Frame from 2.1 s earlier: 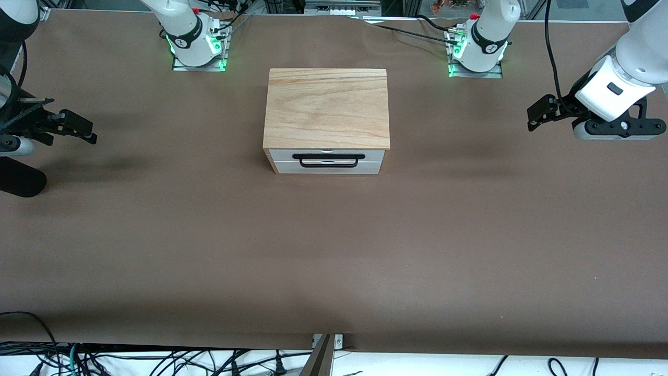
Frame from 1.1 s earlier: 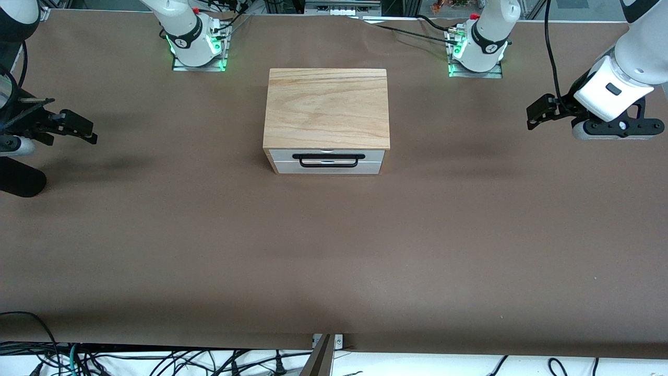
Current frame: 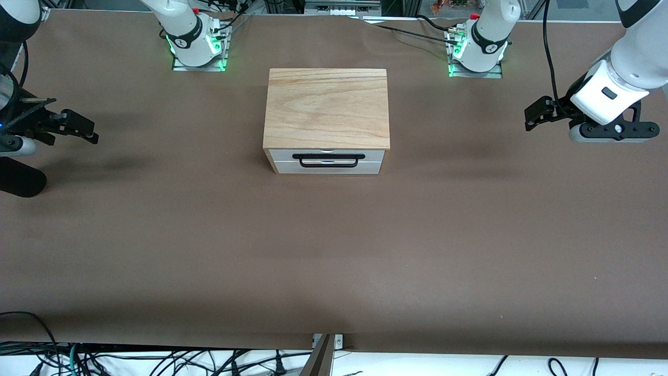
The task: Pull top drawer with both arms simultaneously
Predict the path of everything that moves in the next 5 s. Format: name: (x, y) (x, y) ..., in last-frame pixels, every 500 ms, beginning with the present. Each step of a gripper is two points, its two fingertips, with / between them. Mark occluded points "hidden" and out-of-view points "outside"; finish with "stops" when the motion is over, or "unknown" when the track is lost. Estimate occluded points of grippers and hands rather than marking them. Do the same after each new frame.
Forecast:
robot's left gripper: (527, 126)/(568, 127) (509, 130)/(546, 132) (466, 160)/(494, 161) (427, 181)/(443, 182) (392, 183)/(396, 189) (367, 175)/(369, 184) (355, 161)/(356, 171) (353, 159)/(354, 166) (348, 159)/(349, 165) stops
robot's right gripper: (55, 142)/(94, 140) (94, 138)/(127, 133) (191, 149)/(206, 143) (264, 169)/(263, 155) (299, 173)/(297, 159) (306, 164)/(306, 158) stops

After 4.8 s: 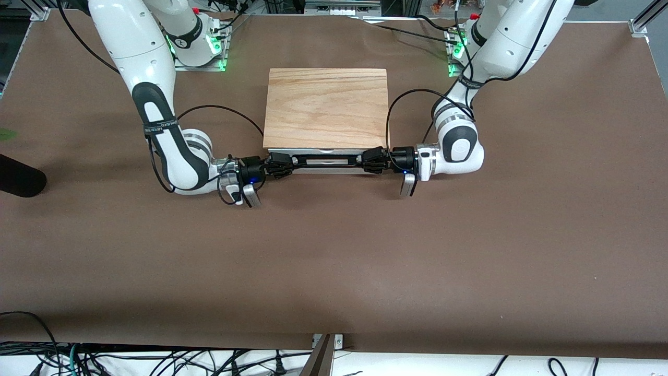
white-fronted wooden drawer with black handle: (328, 121) (328, 123) (328, 127) (328, 133) (328, 140) (328, 144) (329, 147) stops
robot's left gripper: (348, 161)/(349, 164) (349, 162)/(349, 165) (349, 167)/(349, 169) (350, 175)/(350, 177) (351, 183)/(351, 185) (351, 186)/(351, 188) (351, 190)/(351, 192) stops
robot's right gripper: (307, 162)/(307, 160) (308, 164)/(308, 161) (308, 168)/(308, 166) (308, 176)/(308, 174) (308, 184)/(308, 182) (308, 188)/(309, 186) (308, 191)/(308, 189) stops

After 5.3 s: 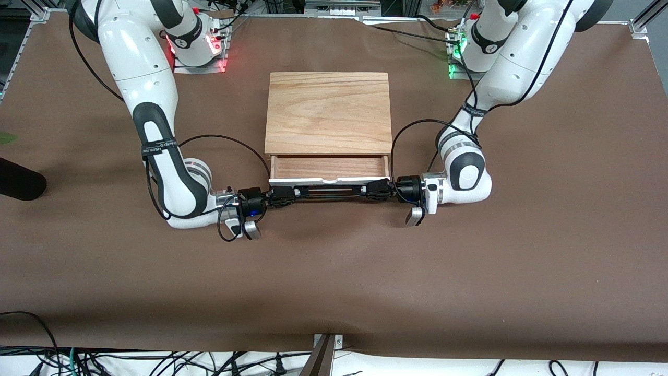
robot's left gripper: (353, 192)/(353, 193) (353, 193)/(353, 195) (353, 195)/(353, 197) (353, 195)/(353, 197) (353, 195)/(353, 197) (355, 196)/(355, 198) (364, 202)/(364, 205) (388, 206)/(386, 213) (400, 192)/(404, 201) (426, 173)/(438, 182) (459, 141)/(483, 151)
robot's right gripper: (308, 194)/(308, 192) (310, 195)/(310, 193) (309, 196)/(309, 194) (309, 196)/(309, 194) (309, 196)/(309, 194) (308, 198)/(308, 192) (304, 201)/(305, 191) (232, 226)/(230, 219) (194, 208)/(210, 199) (134, 179)/(166, 168) (82, 141)/(120, 134)

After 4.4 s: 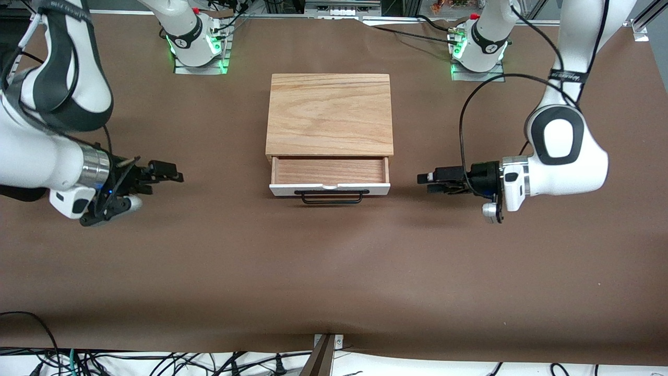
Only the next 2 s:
robot's left gripper: (419, 178)/(428, 188) (450, 149)/(472, 159) (488, 122)/(518, 131) (529, 100)/(567, 107) (549, 98)/(591, 104)
robot's right gripper: (151, 189)/(179, 178) (96, 149)/(133, 140) (62, 134)/(101, 132) (53, 131)/(93, 131) (55, 135)/(96, 134)

